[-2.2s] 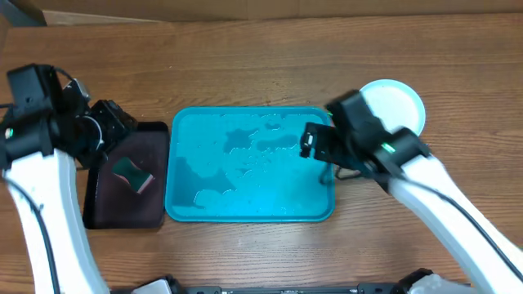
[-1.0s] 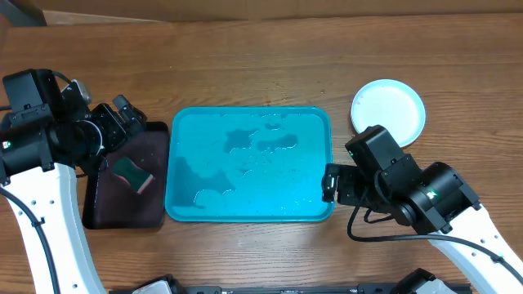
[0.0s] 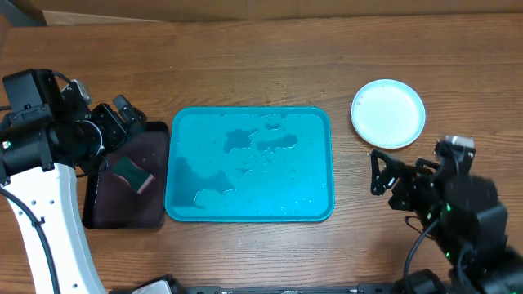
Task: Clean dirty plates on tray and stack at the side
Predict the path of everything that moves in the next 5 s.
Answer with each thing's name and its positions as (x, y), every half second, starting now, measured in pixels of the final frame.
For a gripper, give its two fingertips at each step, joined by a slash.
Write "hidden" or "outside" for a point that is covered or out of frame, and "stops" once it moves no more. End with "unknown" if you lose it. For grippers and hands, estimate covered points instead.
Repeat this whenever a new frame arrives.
robot's left gripper: (110, 147)/(143, 117) (110, 147)/(143, 117) (110, 147)/(143, 117) (110, 147)/(143, 117) (110, 147)/(143, 117) (110, 147)/(143, 117) (110, 147)/(143, 117) (107, 139)/(139, 107) (108, 152)/(140, 119) (122, 184)/(158, 158) (138, 199)/(174, 181)
robot's right gripper: (375, 154)/(418, 161) (377, 165)/(413, 167) (382, 164)/(416, 162) (379, 163)/(413, 160) stops

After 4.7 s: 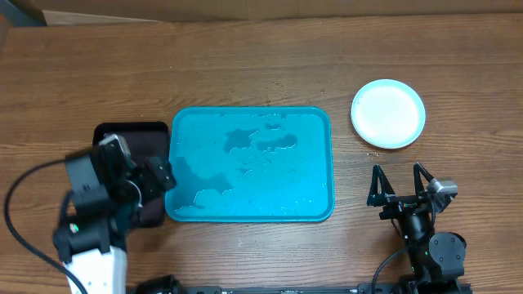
robot's left gripper: (131, 186)/(167, 165) (141, 205)/(177, 188) (142, 187)/(180, 178) (130, 169)/(175, 167) (137, 175)/(180, 171) (130, 177)/(173, 171) stops

